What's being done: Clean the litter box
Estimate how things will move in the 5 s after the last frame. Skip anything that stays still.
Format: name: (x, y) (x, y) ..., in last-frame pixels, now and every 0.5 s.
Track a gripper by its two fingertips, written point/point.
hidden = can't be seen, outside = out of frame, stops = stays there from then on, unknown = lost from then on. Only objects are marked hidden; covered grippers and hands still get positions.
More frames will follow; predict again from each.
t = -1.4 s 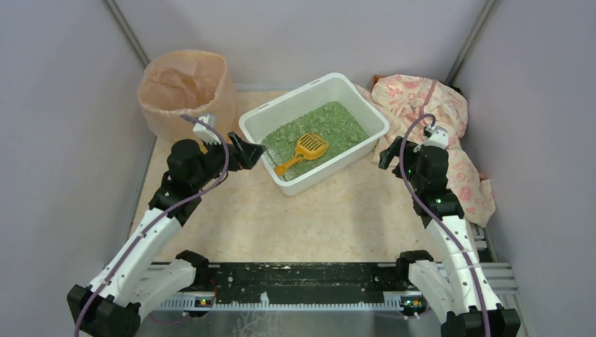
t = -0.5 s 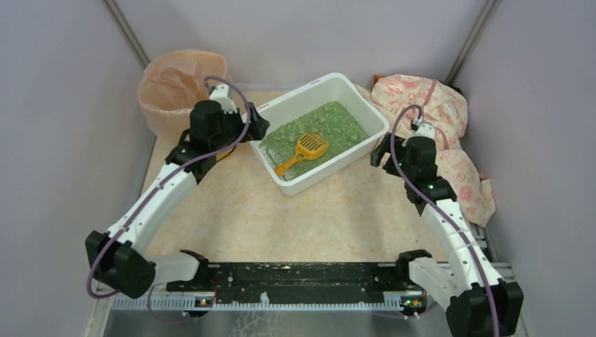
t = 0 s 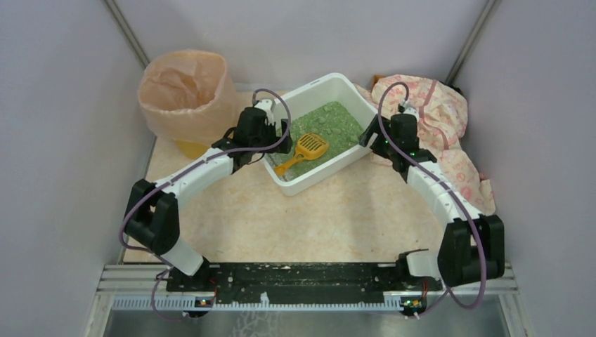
white litter box with green litter: (314, 133) (310, 142) (305, 151) (301, 160) (301, 160) (301, 160) (303, 152) (308, 143) stops
yellow slotted litter scoop: (306, 151) (306, 160) (306, 170) (305, 179) (305, 180) (305, 180) (310, 172) (312, 162) stops
robot's left gripper: (267, 140)/(291, 142) (271, 150)/(295, 154) (296, 187)/(318, 193) (284, 153)/(311, 159) (241, 154)/(267, 157) (249, 165)/(265, 167) (255, 161)/(263, 162) (258, 152)/(275, 154) (238, 118)/(264, 119) (201, 89)/(226, 87) (206, 106)/(223, 106)
robot's right gripper: (360, 137)/(379, 147) (356, 138)/(359, 141) (347, 133)/(354, 135) (347, 115)/(369, 120) (334, 164)/(356, 164) (341, 167)/(356, 167) (350, 157)/(355, 158) (345, 143)/(359, 144) (338, 132)/(355, 132) (336, 138)/(353, 138) (335, 141)/(352, 141)

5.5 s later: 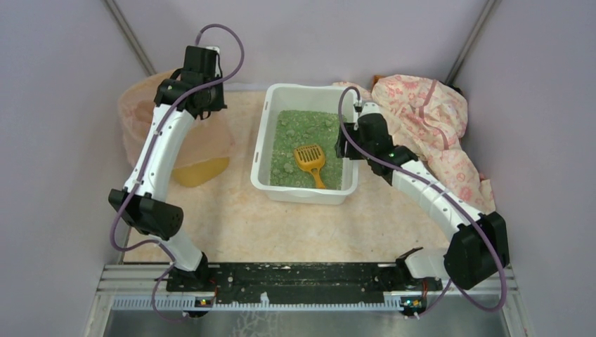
white litter box with green litter: (305, 143) (305, 143) (305, 143) (305, 143) (309, 144) (311, 145) (311, 145) (311, 145) (315, 164) stops
yellow slotted litter scoop: (311, 162) (311, 162) (311, 162) (311, 162) (313, 163) (315, 163) (315, 163) (315, 163) (316, 182) stops
yellow bin lined with a pink bag: (176, 127) (206, 126) (211, 126) stops
robot's left gripper: (217, 104)/(217, 104) (241, 107)/(241, 107) (239, 121)/(259, 123) (227, 117)/(256, 119) (230, 122)/(257, 126) (230, 121)/(256, 125) (228, 124)/(255, 128) (229, 122)/(256, 126) (227, 122)/(254, 126) (225, 122)/(252, 128) (215, 115)/(244, 122)
robot's right gripper: (335, 146)/(352, 146) (335, 150)/(352, 150) (333, 151)/(352, 151) (319, 145)/(338, 142) (323, 180)/(341, 176) (332, 185)/(351, 182) (333, 188)/(351, 185) (322, 185)/(339, 181) (326, 208)/(344, 203) (297, 162)/(321, 156) (303, 181)/(326, 174)

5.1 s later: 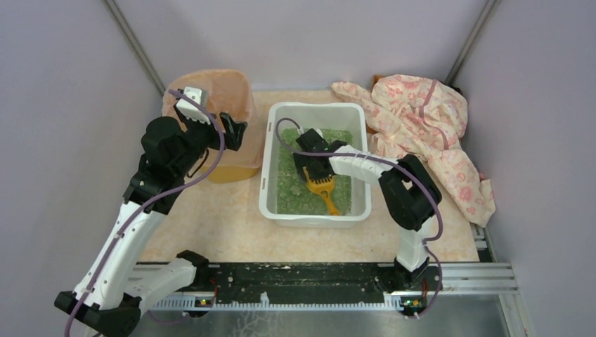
yellow slotted litter scoop: (319, 184) (319, 183) (319, 174) (324, 157) (329, 165) (327, 161) (325, 140) (323, 132) (307, 147) stops
robot's left gripper: (216, 115)/(244, 121) (216, 114)/(244, 121) (215, 114)/(243, 121) (215, 114)/(243, 121) (218, 115)/(245, 122) (220, 115)/(246, 122) (233, 117)/(256, 126) (269, 107)/(282, 115) (289, 105)/(300, 107) (289, 124)/(301, 123) (307, 135)/(307, 135)
robot's right gripper: (304, 181)/(327, 175) (307, 178)/(324, 174) (305, 161)/(323, 158) (308, 143)/(330, 140) (318, 167)/(342, 163) (329, 179)/(331, 178) (329, 159)/(332, 158) (327, 156)/(330, 155) (317, 168)/(320, 165) stops

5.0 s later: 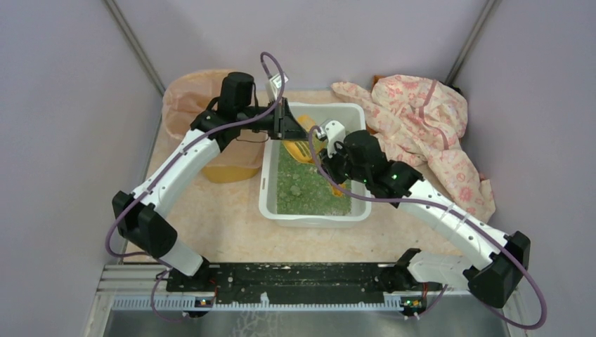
yellow slotted litter scoop: (307, 147) (304, 141) (300, 141) (302, 150) (309, 149) (313, 154) (316, 154) (327, 146) (341, 135) stops
robot's left gripper: (307, 136)/(308, 136) (306, 130)/(306, 130) (298, 141)/(298, 141) (302, 160)/(302, 160) (312, 163)/(312, 163) (313, 173)/(313, 173) (309, 149)/(320, 175) (312, 150)/(323, 169) (313, 153)/(317, 165) (310, 155)/(312, 166) (317, 158)/(321, 166)
robot's right gripper: (320, 169)/(323, 166) (316, 166)/(336, 150) (338, 128)/(363, 130) (320, 127)/(333, 139) (312, 128)/(323, 142) (315, 131)/(316, 133) (316, 124)/(317, 125) (336, 114)/(337, 114) (354, 102)/(355, 102) (355, 97)/(356, 96) (353, 97)/(354, 97)

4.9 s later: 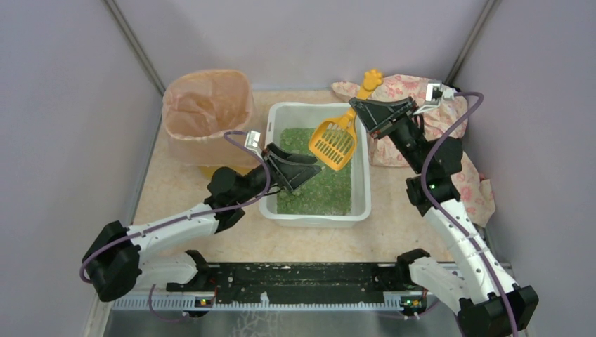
yellow slotted litter scoop: (340, 131) (339, 132) (338, 134) (336, 137) (332, 143) (316, 144) (316, 148) (313, 150) (312, 153) (316, 145) (326, 127)
robot's left gripper: (315, 158)/(320, 165) (325, 148)/(328, 155) (335, 152)/(335, 155) (333, 153)/(333, 153) (321, 156)/(321, 156) (304, 156)/(304, 156) (302, 160)/(302, 160) (301, 160)/(301, 160) (299, 164)/(299, 164) (295, 160)/(302, 165) (277, 156)/(293, 163)
robot's right gripper: (353, 97)/(354, 97) (352, 98)/(353, 98) (350, 100)/(351, 100) (347, 104)/(350, 102) (343, 120)/(356, 111) (339, 146)/(349, 133) (336, 146)/(346, 133) (339, 141)/(351, 129) (340, 132)/(344, 127) (340, 130)/(342, 127) (347, 108)/(351, 107)

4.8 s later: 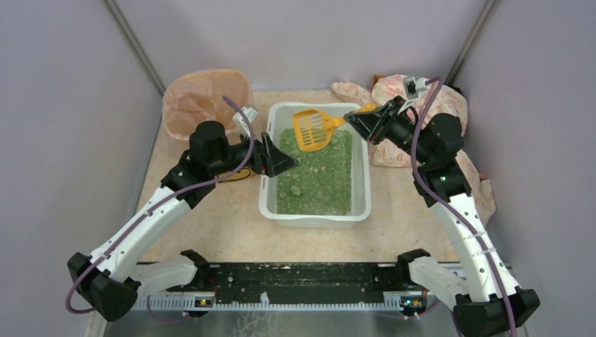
yellow slotted litter scoop: (324, 127) (329, 127) (314, 127) (310, 128) (310, 128) (307, 130) (307, 135) (309, 143) (322, 137) (336, 139) (341, 144)
robot's left gripper: (283, 155)/(297, 161) (270, 150)/(287, 162) (268, 154)/(285, 166) (264, 156)/(282, 168) (261, 157)/(279, 169) (260, 161)/(277, 172) (259, 161)/(276, 171) (261, 162)/(278, 171) stops
robot's right gripper: (347, 114)/(350, 112) (341, 114)/(345, 114) (321, 118)/(324, 119) (316, 116)/(320, 117) (314, 117)/(318, 118) (309, 119)/(313, 120) (311, 128)/(314, 128) (319, 143)/(321, 144) (333, 139)/(334, 140) (357, 142)/(358, 143) (367, 149)/(367, 151)

